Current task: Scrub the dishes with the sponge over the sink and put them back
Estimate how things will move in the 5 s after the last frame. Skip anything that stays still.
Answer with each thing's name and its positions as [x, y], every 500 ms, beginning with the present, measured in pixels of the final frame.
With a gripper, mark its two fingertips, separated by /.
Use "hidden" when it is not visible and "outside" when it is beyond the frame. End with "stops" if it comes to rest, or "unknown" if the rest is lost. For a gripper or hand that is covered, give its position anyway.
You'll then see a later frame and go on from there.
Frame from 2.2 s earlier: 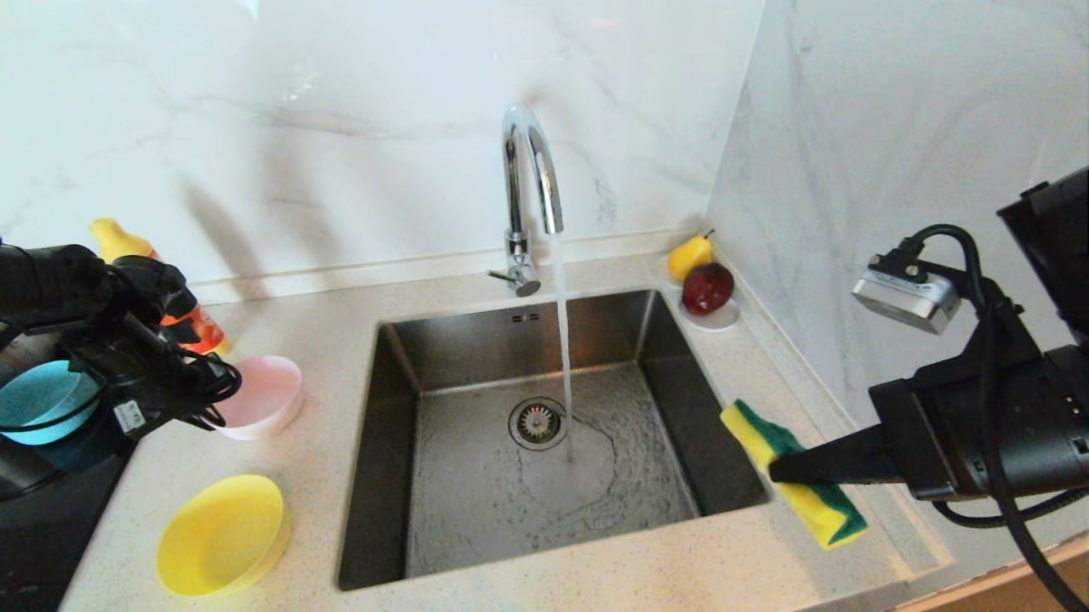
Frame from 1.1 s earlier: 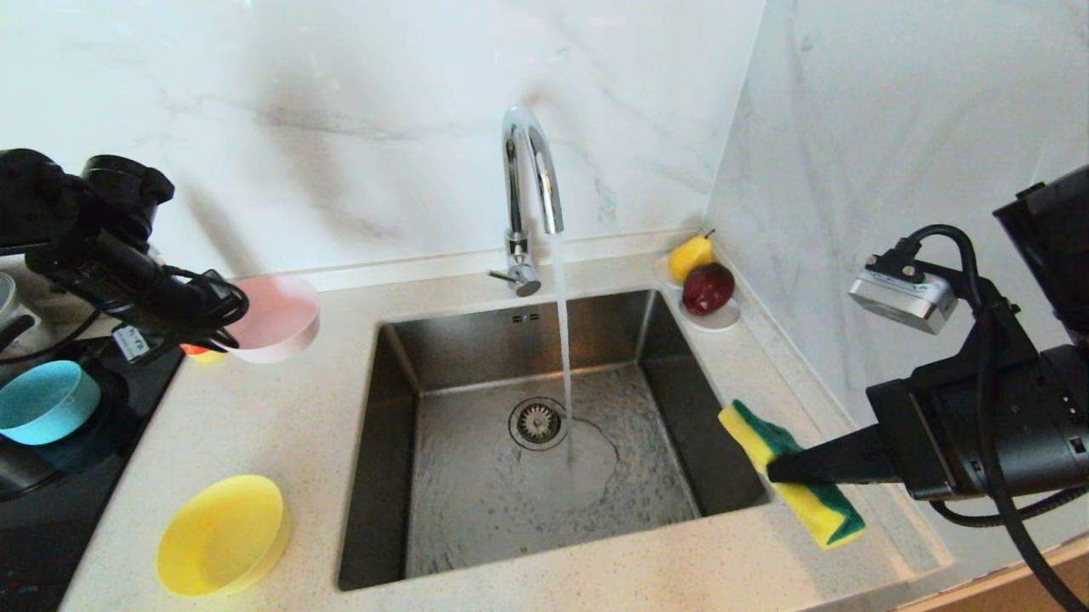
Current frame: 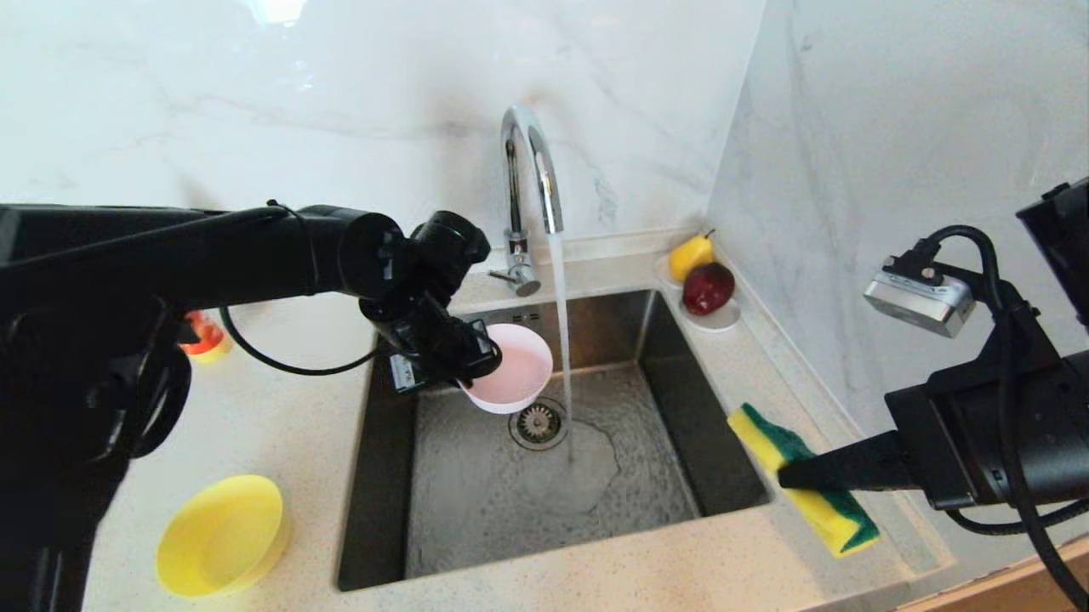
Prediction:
pink bowl: [504, 367] [540, 377] [548, 371] [551, 373] [545, 372] [504, 341] [427, 275] [386, 162] [371, 59] [372, 42] [379, 96]
yellow and green sponge: [803, 479] [812, 479] [819, 476] [823, 475] [825, 477] [824, 484] [822, 491] stops
robot's left gripper: [462, 383]/[463, 383] [498, 392]/[499, 392] [514, 381]/[515, 381] [512, 392]/[513, 391] [511, 392]/[512, 392] [457, 353]/[458, 353] [371, 294]/[372, 294] [336, 182]/[337, 182] [306, 57]/[308, 56] outside [303, 21]/[305, 21]
robot's right gripper: [780, 489]/[781, 489] [786, 488]/[787, 488] [794, 485]/[795, 486] [796, 485]/[797, 485] [800, 485]/[802, 485] [797, 495]/[798, 495] [797, 501]/[799, 501] [798, 509]/[799, 509] [794, 505]/[795, 505] stops

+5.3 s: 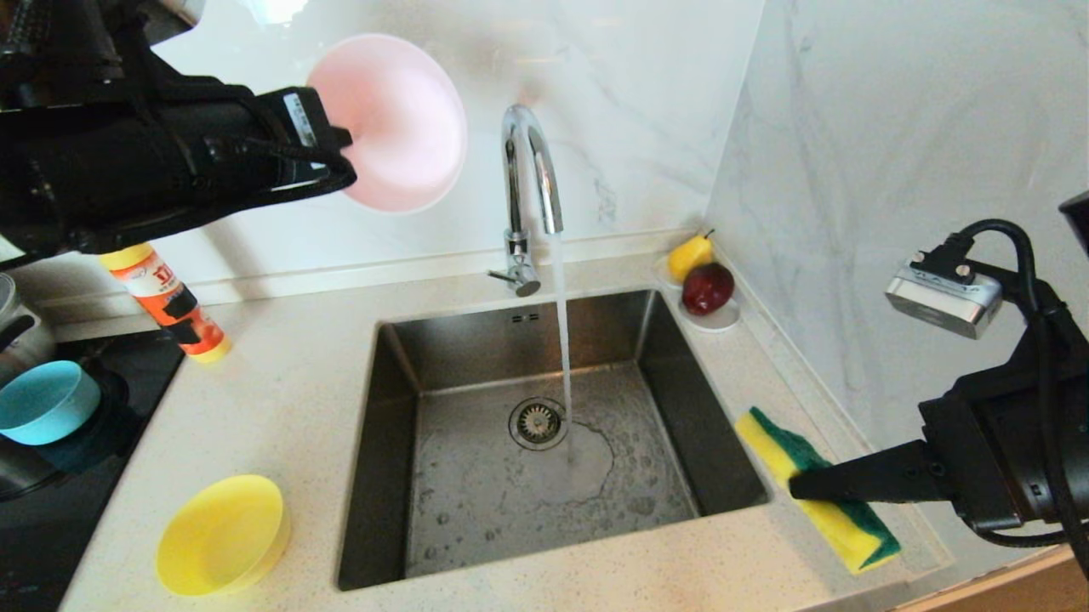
pink bowl: [383, 124] [388, 322] [442, 372] [473, 385] [500, 394] [522, 399] [522, 389] [521, 377] [519, 369] [519, 375] [521, 384]
yellow and green sponge: [817, 490] [801, 472] [725, 496] [662, 503] [601, 506] [552, 506] [549, 492] [552, 476] [558, 461] [550, 411] [545, 395]
robot's left gripper: [340, 138]/[341, 138] [347, 325]/[348, 325] [390, 368]/[391, 369] [439, 382]/[440, 382] [465, 380]/[466, 380] [469, 385]/[470, 385] [473, 365]/[474, 366] [468, 366]/[470, 366] [467, 359]/[468, 359] [466, 363]/[467, 363] [468, 373]/[470, 373]
robot's right gripper: [791, 500]/[793, 500] [769, 482]/[770, 482] [700, 517]/[702, 516] [590, 534]/[592, 533] [551, 544]/[553, 543] [527, 530]/[529, 530] [521, 528]/[523, 528] [536, 493]/[538, 493] [538, 476]/[540, 477] [530, 424]/[532, 424] [535, 391]/[537, 391]

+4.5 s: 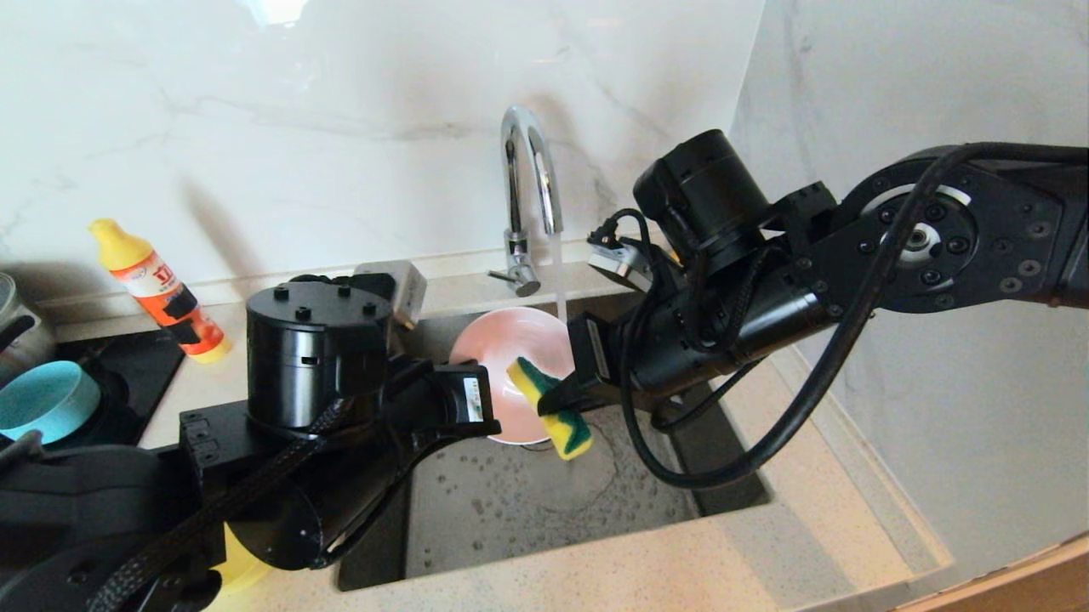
yellow and green sponge: [550, 408] [544, 394] [546, 388] [554, 402] [552, 428] [534, 445] [539, 442] [559, 411] [562, 407] [554, 431] [545, 454]
robot's right gripper: [531, 422]/[533, 423] [535, 390]/[537, 390] [518, 411]/[520, 411] [546, 406]/[548, 406] [542, 440]/[544, 440] [509, 465]/[511, 465] [518, 458]/[520, 458] [546, 427]/[548, 428] [540, 388]/[542, 389] [510, 433]/[512, 433] [517, 473]/[519, 473]

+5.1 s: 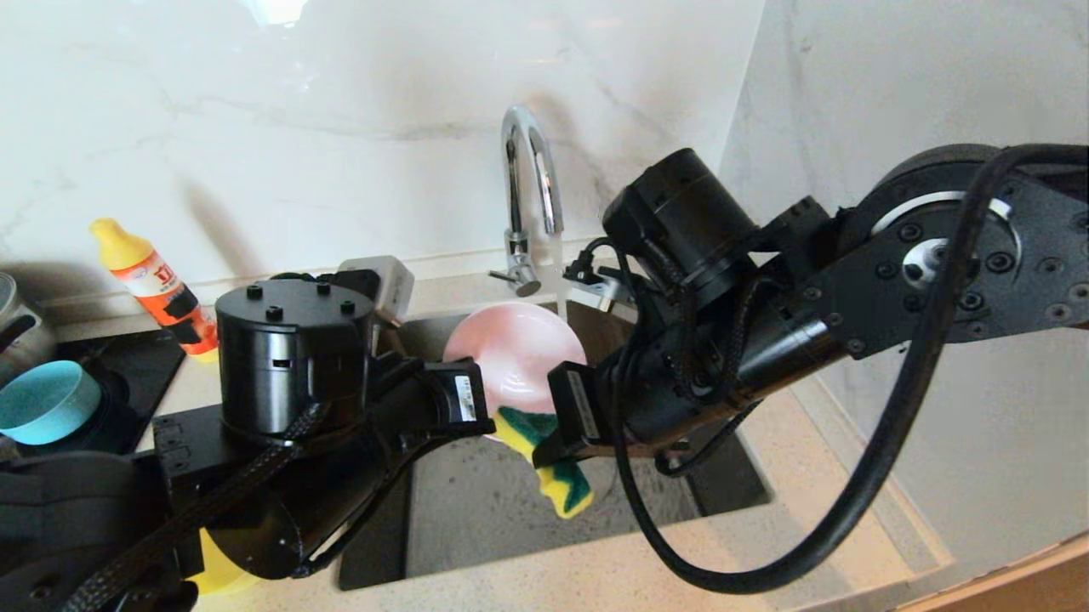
pink bowl: [514, 374] [504, 395] [495, 426] [514, 422] [539, 385] [541, 371] [547, 360] [548, 364] [547, 371] [543, 380] [505, 372]
yellow and green sponge: [543, 461] [590, 408] [635, 373] [673, 396] [693, 407] [694, 416] [694, 428] [698, 432] stops
robot's left gripper: [461, 361]/[462, 361] [447, 363]/[448, 363] [442, 424]/[443, 424] [467, 432]/[468, 432] [502, 402]/[503, 402] [502, 391]/[503, 390] [510, 380]/[511, 380] [511, 385]/[512, 384] [509, 390]/[510, 390] [507, 399]/[508, 399] [463, 394]/[464, 393]
robot's right gripper: [528, 476]/[531, 476] [572, 423]/[574, 423] [614, 382]/[615, 382] [653, 412]/[655, 412] [673, 420]/[674, 421] [670, 429]/[672, 430] [673, 446]/[674, 446] stops

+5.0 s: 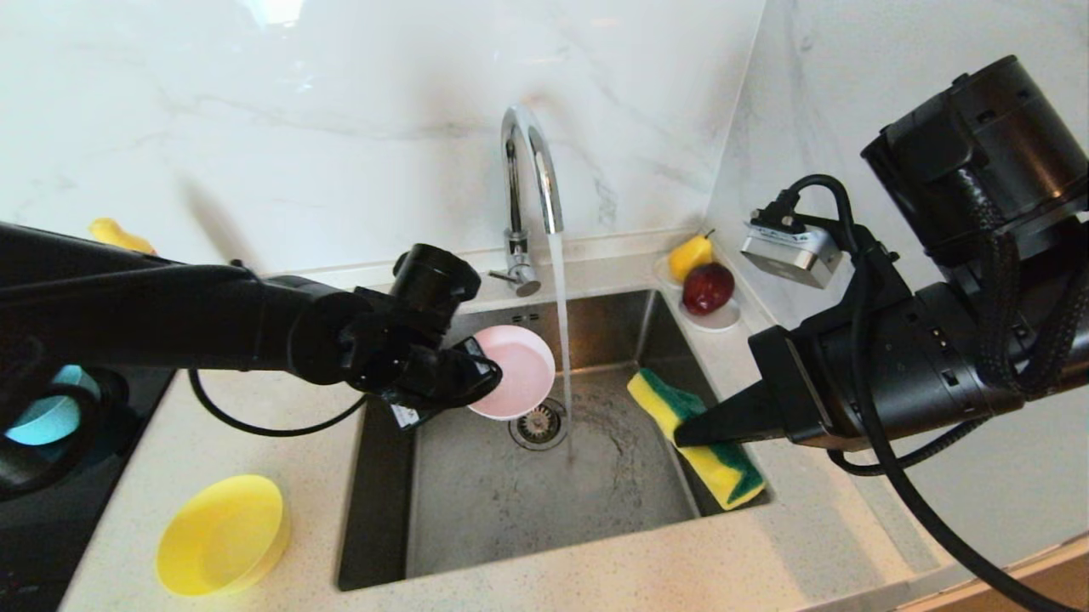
pink bowl: [505, 372] [426, 309] [391, 240] [359, 172] [333, 122] [331, 199] [223, 282] [155, 350] [138, 399] [151, 428] [177, 436]
yellow and green sponge: [696, 439] [699, 432] [704, 438] [709, 445] [712, 450] [708, 447] [711, 445] [707, 448] [707, 450] stops
robot's left gripper: [463, 394]/[464, 393] [378, 327]/[379, 327] [330, 216]/[331, 215] [303, 147]/[304, 147] [281, 113]/[283, 113] [292, 206]/[293, 206] [172, 307]/[174, 307] [95, 388]/[96, 387] [98, 450]/[99, 449] [110, 478]/[111, 477] [150, 482]/[150, 481]
robot's right gripper: [674, 452]/[676, 452] [677, 443]/[678, 444] [685, 460]/[687, 460] [695, 464]/[697, 464] [692, 465]/[694, 465] [687, 460]/[688, 460] [690, 458]/[692, 458] [687, 461]/[689, 461] [687, 465]/[689, 465] stops

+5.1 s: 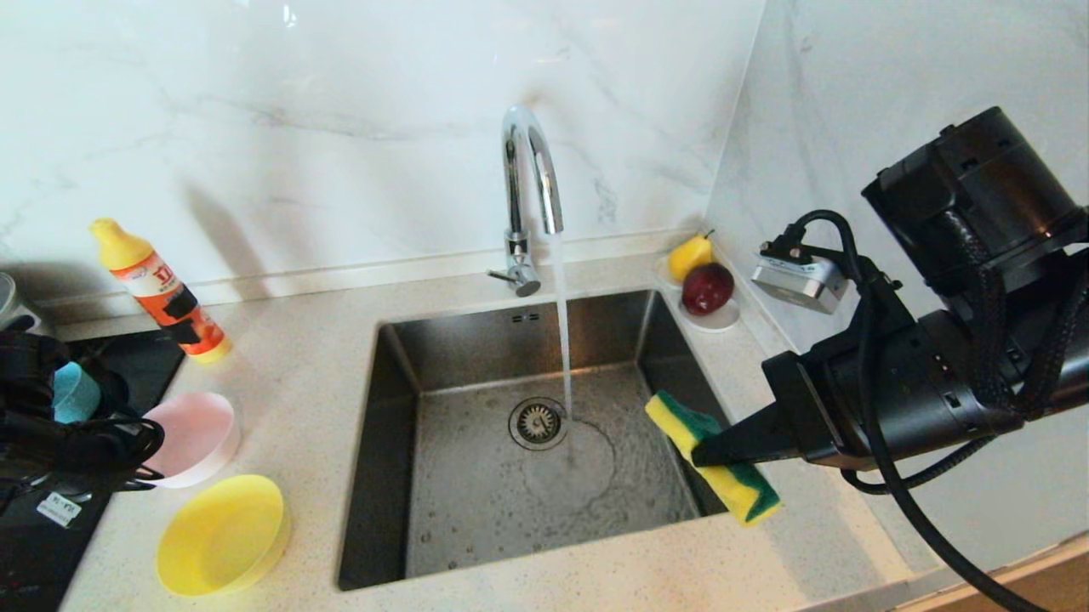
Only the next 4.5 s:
yellow bowl: [225, 537] [225, 537] [225, 537] [225, 537] [225, 537] [225, 537] [224, 538] [221, 541] [208, 551] [192, 565]
yellow and green sponge: [713, 457] [713, 458] [711, 459] [713, 459] [715, 465] [716, 473] [719, 473] stops
robot's left gripper: [153, 483]/[154, 482] [140, 491]/[163, 463] [100, 461]/[141, 402] [85, 485]/[86, 484] [79, 606]/[133, 565] outside/[175, 573] outside/[196, 575] outside/[201, 578] outside/[175, 599] [150, 609]/[151, 608]
robot's right gripper: [692, 471]/[694, 471] [693, 472]/[694, 472] [691, 472]/[693, 472] [692, 473]/[693, 473] [694, 477]/[695, 477] [696, 486]/[698, 486] [698, 487]/[700, 487] stops

